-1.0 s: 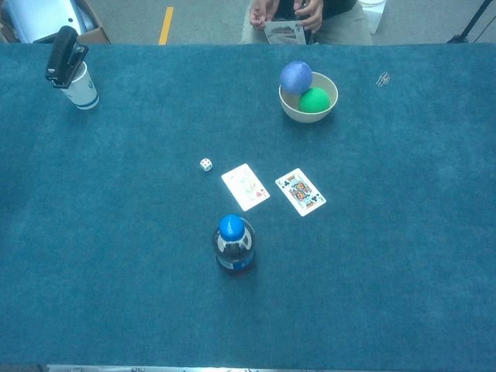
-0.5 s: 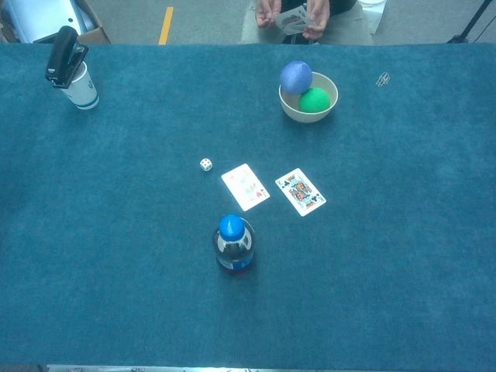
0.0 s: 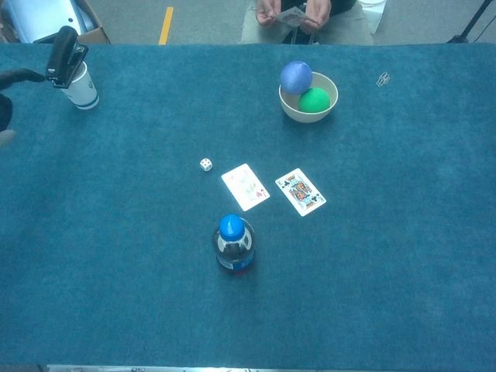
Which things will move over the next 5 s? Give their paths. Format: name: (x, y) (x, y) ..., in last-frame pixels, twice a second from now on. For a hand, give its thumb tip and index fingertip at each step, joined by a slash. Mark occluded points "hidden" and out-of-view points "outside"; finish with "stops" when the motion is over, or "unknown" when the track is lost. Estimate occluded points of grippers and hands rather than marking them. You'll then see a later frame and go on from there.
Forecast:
small white die: (205, 164) (205, 164) (205, 164) (205, 164) (206, 164) (204, 162) (199, 158) (195, 155) stops
picture postcard: (293, 17) (295, 17) (293, 11) (290, 3) (290, 5) (290, 4) (289, 5) (289, 2) (288, 2) stops
robot hand: (14, 134)/(45, 78) (76, 119)/(126, 104) (122, 150)/(167, 141) (149, 165)/(190, 159) (166, 173)/(205, 168) (171, 171)/(208, 166) (161, 166)/(200, 162) (157, 164)/(196, 159) (170, 162)/(208, 158) (175, 156)/(212, 151) (166, 157)/(203, 152)
human hand on the left: (271, 15)/(275, 19) (267, 15)/(272, 19) (264, 6)/(271, 15) (263, 8)/(272, 14) (263, 4)/(269, 14) (264, 3)/(269, 13) (261, 4)/(268, 22) (262, 4)/(271, 26) (263, 9)/(271, 22) (263, 14)/(270, 21) (261, 8)/(268, 12)
human hand on the right: (308, 16)/(303, 22) (312, 17)/(304, 23) (317, 5)/(304, 21) (315, 4)/(303, 20) (316, 3)/(300, 31) (316, 3)/(301, 31) (316, 3)/(300, 29) (314, 4)/(299, 31) (311, 5)/(300, 30) stops

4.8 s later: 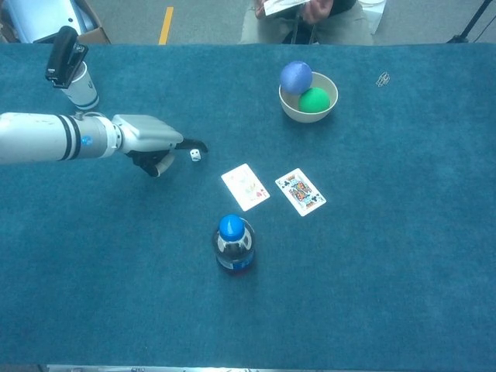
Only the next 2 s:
robot hand: (171, 156)/(207, 151) (159, 160)/(198, 153) (146, 144)/(186, 136) (81, 94)/(124, 74) outside

